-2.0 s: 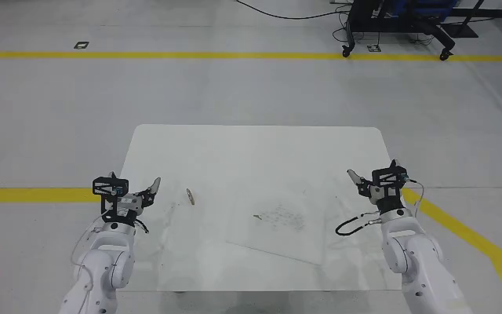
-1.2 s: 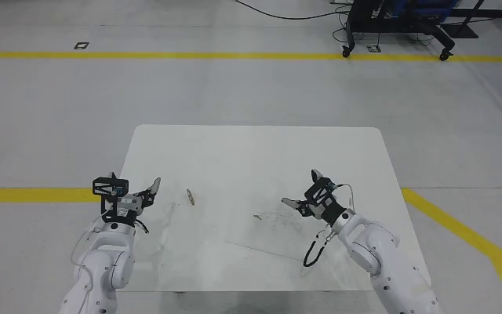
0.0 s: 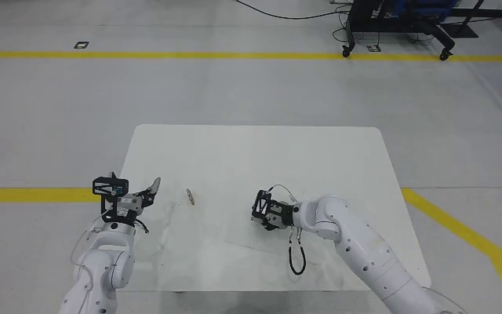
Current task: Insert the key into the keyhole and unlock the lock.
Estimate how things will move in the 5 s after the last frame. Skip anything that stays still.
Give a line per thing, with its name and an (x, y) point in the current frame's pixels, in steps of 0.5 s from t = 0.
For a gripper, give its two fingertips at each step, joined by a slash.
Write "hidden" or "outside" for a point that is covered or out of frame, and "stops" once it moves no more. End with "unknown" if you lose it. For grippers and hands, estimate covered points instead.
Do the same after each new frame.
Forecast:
small metal key: (258, 217) hidden hidden hidden (264, 198) (267, 191) (269, 184) (268, 179) (256, 179) (243, 180) (234, 183)
robot's left gripper: (114, 175)/(164, 181) (114, 175)/(164, 181) (113, 174)/(164, 180) (166, 155)/(212, 183) (217, 163)/(246, 197) (207, 156)/(237, 187) (139, 149)/(192, 171) (146, 159)/(195, 179) (195, 172)/(210, 192) (213, 180)/(203, 191) (223, 187)/(222, 196)
robot's right gripper: (251, 222)/(255, 208) (253, 210)/(253, 209) (253, 209)/(253, 209) (256, 203)/(256, 203) (262, 197)/(262, 196) (267, 193)/(267, 193) (266, 194)/(266, 193) (272, 172)/(272, 172) (260, 174)/(260, 173) (250, 169)/(250, 169) (234, 176)/(234, 176)

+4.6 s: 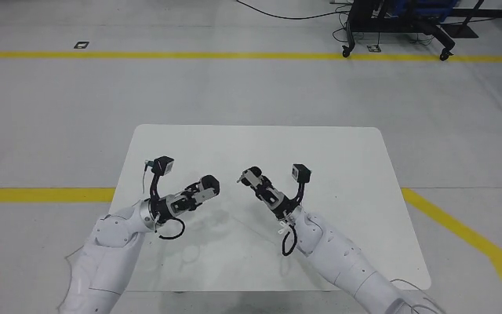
small metal key: (240, 180) (233, 184) (228, 188) (228, 188) (224, 183) (220, 179) (226, 193) (233, 212) (236, 215) (239, 218) (244, 213)
robot's left gripper: (217, 182)/(211, 194) (224, 187)/(223, 196) (224, 187)/(225, 194) (229, 193)/(230, 196) (225, 190)/(225, 190) (214, 180)/(215, 180) (222, 194)/(222, 194) (232, 216)/(232, 216) (235, 220)/(235, 220) (233, 220)/(233, 220) (231, 214)/(232, 223)
robot's right gripper: (245, 170)/(245, 170) (233, 177)/(233, 177) (230, 181)/(230, 180) (231, 181)/(231, 180) (230, 183)/(230, 182) (235, 195)/(234, 177) (243, 212)/(248, 187) (246, 230)/(249, 208) (239, 228)/(241, 213) (238, 218)/(239, 217) (242, 215)/(242, 215)

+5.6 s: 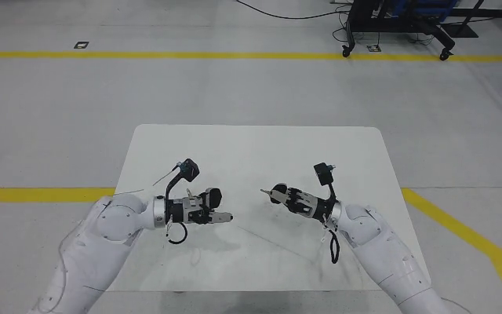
small metal key: (267, 192) (267, 192) (267, 192) (267, 192) (267, 192) (267, 192) (261, 191) (247, 188) (238, 184) (241, 180) (241, 180)
brass padlock: (191, 197) (191, 197) (191, 197) (190, 197) (190, 197) (197, 194) (212, 188) (212, 191) (214, 184) (220, 178) (220, 178)
robot's left gripper: (220, 196)/(230, 220) (158, 196)/(198, 213) (176, 190)/(206, 200) (187, 192)/(192, 193) (188, 196)/(188, 197) (197, 190)/(198, 190) (208, 182)/(208, 182) (211, 178)/(211, 178) (221, 174)/(221, 174) (224, 170)/(224, 170) (224, 170)/(224, 170)
robot's right gripper: (270, 192)/(270, 192) (270, 192)/(270, 192) (270, 192)/(270, 192) (270, 192)/(270, 192) (270, 192)/(270, 192) (270, 192)/(270, 192) (270, 192)/(270, 192) (241, 186)/(241, 185) (241, 182)/(241, 181) stops

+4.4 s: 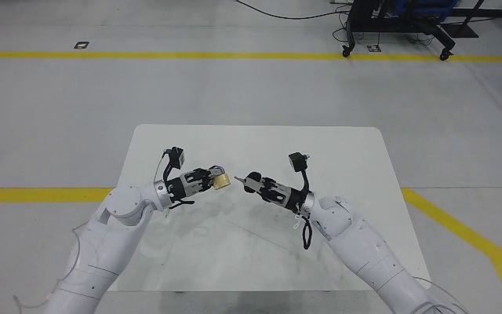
small metal key: (241, 180) (241, 180) (241, 180) (240, 181) (239, 181) (237, 192) (239, 190) (240, 188) stops
brass padlock: (220, 178) (220, 178) (220, 178) (220, 179) (220, 172) (225, 176) (226, 178) (228, 179) stops
robot's left gripper: (224, 170)/(224, 170) (224, 170)/(224, 170) (224, 170)/(224, 170) (225, 171)/(225, 171) (222, 162)/(222, 161) (228, 170)/(228, 170) (229, 174)/(229, 174) stops
robot's right gripper: (244, 180)/(244, 180) (244, 180)/(244, 180) (244, 180)/(244, 180) (244, 180)/(244, 180) (244, 179)/(244, 179) (236, 194)/(236, 194) (240, 191)/(240, 190) (240, 189)/(240, 188) stops

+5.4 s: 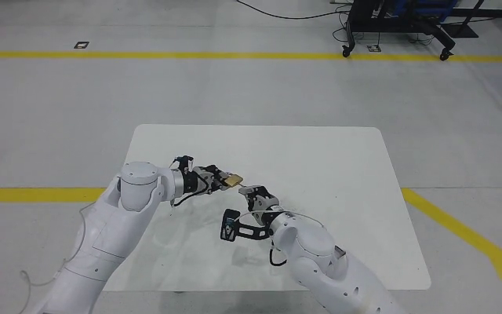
robot's right gripper: (244, 188)/(244, 187) (244, 187)/(244, 187) (240, 188)/(240, 188) (239, 188)/(239, 187) (237, 186)/(237, 185) (241, 184)/(241, 183) (238, 185)/(238, 185) (240, 189)/(241, 179) (241, 192)/(244, 176) (245, 193)/(248, 177) (247, 189)/(248, 188)

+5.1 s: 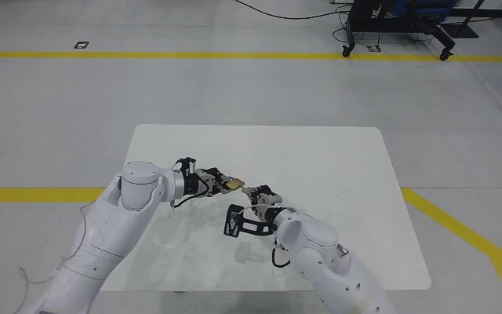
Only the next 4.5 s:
small metal key: (245, 188) (244, 189) (243, 189) (243, 190) (242, 194) (241, 195) (240, 194) (240, 195) (239, 201) (239, 205)
brass padlock: (233, 183) (232, 183) (232, 183) (230, 182) (227, 185) (229, 187) (232, 188) (233, 189) (232, 194) (229, 196)
robot's left gripper: (234, 180)/(234, 179) (233, 179)/(233, 179) (233, 180)/(233, 179) (229, 178)/(230, 177) (228, 184)/(228, 183) (232, 183)/(232, 183) (234, 184)/(234, 184) (234, 187)/(235, 187) (233, 193)/(233, 192) (232, 195)/(232, 195)
robot's right gripper: (247, 189)/(247, 188) (247, 189)/(247, 188) (247, 189)/(247, 188) (245, 189)/(245, 189) (242, 195)/(242, 195) (242, 195)/(243, 195) (244, 192)/(244, 192) (240, 195)/(240, 194) (240, 202)/(240, 202) (238, 205)/(238, 205)

